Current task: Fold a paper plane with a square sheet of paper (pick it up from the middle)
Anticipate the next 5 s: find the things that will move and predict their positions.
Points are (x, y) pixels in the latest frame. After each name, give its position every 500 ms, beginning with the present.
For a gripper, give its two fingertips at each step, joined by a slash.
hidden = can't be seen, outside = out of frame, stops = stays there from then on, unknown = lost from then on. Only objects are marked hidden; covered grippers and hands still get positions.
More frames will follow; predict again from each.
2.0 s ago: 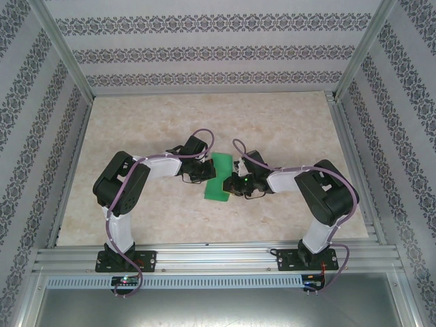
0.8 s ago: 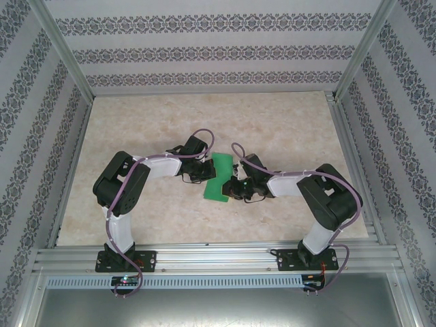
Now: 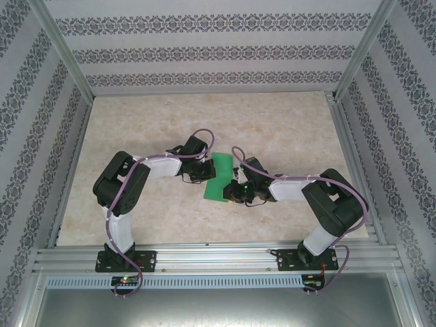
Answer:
robot's right gripper: (223, 197)/(225, 197) (222, 199)/(224, 200) (224, 171)/(226, 172) (228, 176)/(230, 177) (226, 167)/(228, 168) (228, 168)/(230, 169) (228, 163)/(230, 164) (229, 161)/(231, 163) (229, 157)/(231, 158) (232, 160)/(234, 162) (230, 157)/(232, 158)

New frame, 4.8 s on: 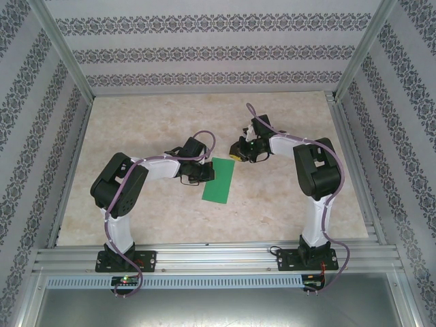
robot's right gripper: (230, 155)/(232, 156) (232, 160)/(233, 161) (233, 156)/(235, 158) (224, 177)/(226, 178) (223, 178)/(225, 180) (216, 196)/(218, 197) (216, 198)/(219, 199) (219, 200)/(222, 201) (220, 176)/(223, 177) (226, 167)/(228, 169) (227, 165)/(230, 166)

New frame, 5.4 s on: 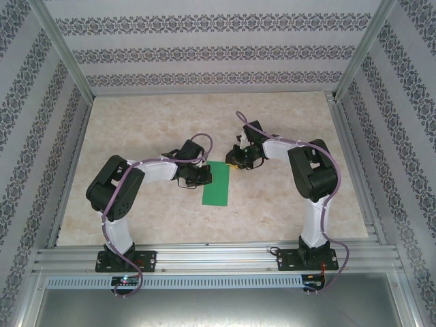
robot's left gripper: (210, 182)/(211, 182) (210, 183)/(210, 182) (197, 183)/(203, 181) (199, 183)/(206, 179) (199, 183)/(206, 179) (200, 182)/(208, 178) (202, 185)/(210, 181) (204, 185)/(212, 181) (206, 182)/(213, 179) (209, 181)/(213, 178) (210, 180)/(212, 179)
robot's right gripper: (227, 163)/(229, 165) (226, 163)/(228, 164) (225, 159)/(231, 161) (225, 182)/(232, 184) (222, 186)/(228, 188) (222, 187)/(228, 189) (223, 187)/(228, 189) (223, 188)/(228, 190) (223, 188)/(228, 190) (222, 187)/(228, 189) (227, 178)/(243, 181)

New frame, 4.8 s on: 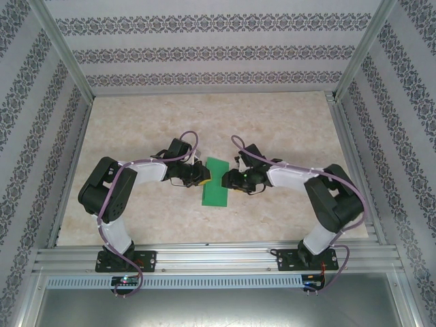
robot's left gripper: (210, 180)/(212, 179) (209, 180)/(212, 179) (209, 181)/(213, 178) (209, 180)/(213, 178) (209, 180)/(212, 178) (209, 180)/(212, 178) (209, 180)/(212, 178) (201, 177)/(208, 172) (202, 185)/(207, 183) (207, 197)/(210, 197) (206, 199)/(208, 199)
robot's right gripper: (224, 185)/(234, 188) (241, 168)/(262, 172) (233, 184)/(249, 186) (203, 205)/(217, 196) (198, 205)/(211, 196) (204, 204)/(212, 197) (206, 201)/(210, 198) (213, 197)/(214, 196) (222, 190)/(222, 190) (223, 189)/(224, 189) (224, 187)/(226, 187)

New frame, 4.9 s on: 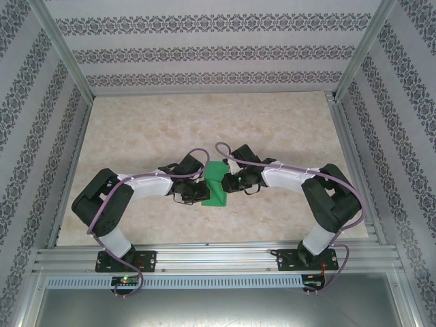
robot's left gripper: (206, 199)/(209, 198) (205, 199)/(208, 198) (205, 199)/(208, 198) (205, 199)/(208, 198) (205, 199)/(208, 198) (205, 199)/(208, 198) (205, 199)/(208, 198) (205, 187)/(206, 187) (212, 181)/(213, 181) (213, 185)/(213, 185) (212, 187)/(212, 187)

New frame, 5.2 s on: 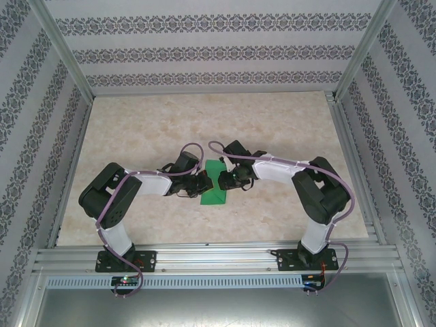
robot's right gripper: (223, 186)/(228, 185) (217, 183)/(219, 183) (213, 194)/(214, 194) (215, 197)/(216, 197) (216, 198)/(218, 198) (219, 201)/(221, 201) (221, 204)/(223, 204) (224, 206)/(225, 206) (228, 208)/(230, 208) (221, 202)/(222, 202) (221, 202)/(221, 202)

